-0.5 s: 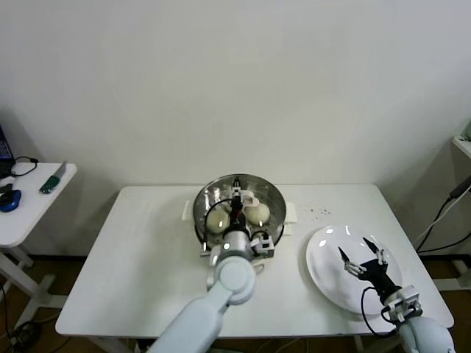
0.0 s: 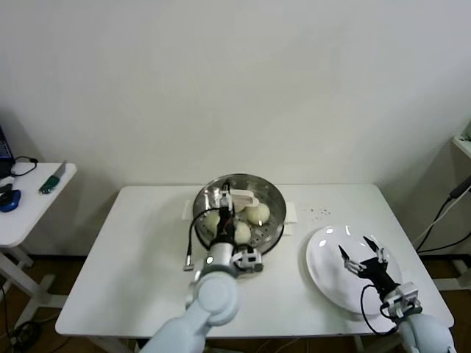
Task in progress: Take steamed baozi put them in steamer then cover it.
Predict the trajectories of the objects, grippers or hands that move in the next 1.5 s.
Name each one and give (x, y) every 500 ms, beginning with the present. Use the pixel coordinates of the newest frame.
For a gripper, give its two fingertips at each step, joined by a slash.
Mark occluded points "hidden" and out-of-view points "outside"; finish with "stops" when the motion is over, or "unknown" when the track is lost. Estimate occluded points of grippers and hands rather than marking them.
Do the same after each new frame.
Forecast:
robot's left gripper: (227, 179)/(232, 201) (184, 188)/(200, 208) (128, 228)/(158, 239) (117, 243)/(150, 247)

